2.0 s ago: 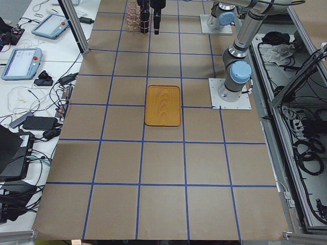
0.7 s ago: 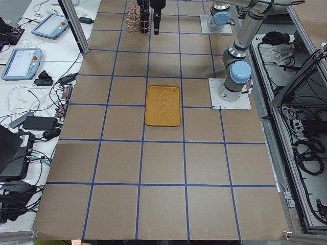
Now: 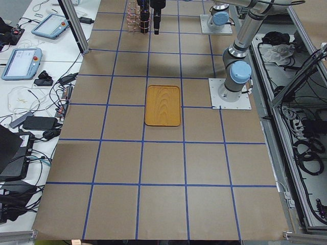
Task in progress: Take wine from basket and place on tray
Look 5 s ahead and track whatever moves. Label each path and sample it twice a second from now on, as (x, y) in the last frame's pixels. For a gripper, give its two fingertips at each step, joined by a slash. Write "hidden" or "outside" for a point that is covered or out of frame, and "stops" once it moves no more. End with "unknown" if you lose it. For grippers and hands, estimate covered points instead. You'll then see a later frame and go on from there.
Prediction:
dark wine bottle: hidden hidden hidden hidden hidden hidden hidden (157, 27) (157, 36) (157, 45) (157, 45)
robot's right gripper: (144, 0)/outside (145, 0)/outside (145, 0)/outside outside outside outside outside (158, 20)/(159, 17) (157, 31)/(158, 28) (158, 33)/(159, 30) (154, 27)/(157, 20)

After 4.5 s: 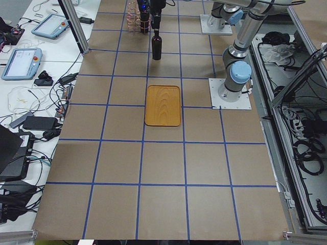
dark wine bottle: (157, 45) (157, 45) (157, 45) (157, 45) (157, 45) (157, 45) (157, 45) (157, 45) (156, 45) (155, 49) (154, 57)
robot's left gripper: (157, 34)/(158, 24) (157, 34)/(158, 24) (157, 34)/(158, 24) (157, 34)/(158, 24) (155, 34)/(154, 24) (152, 29)/(151, 19) (158, 31)/(158, 23) (160, 34)/(160, 27) (158, 32)/(158, 29) (154, 33)/(154, 30) (154, 43)/(154, 39)
robot's right gripper: (158, 33)/(159, 30) (154, 25)/(157, 18) outside outside outside outside outside stops

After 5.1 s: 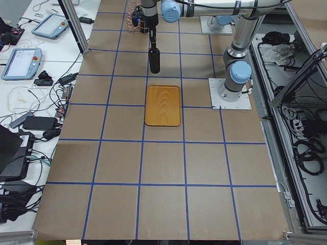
dark wine bottle: (154, 58) (159, 74) (164, 91) (166, 96) stops
robot's left gripper: (155, 46)/(155, 42) (161, 70)/(161, 65) (167, 84)/(167, 79) (167, 84)/(167, 79) (166, 85)/(166, 74) (162, 68)/(161, 55) (156, 40)/(153, 29) (154, 32)/(152, 22) stops

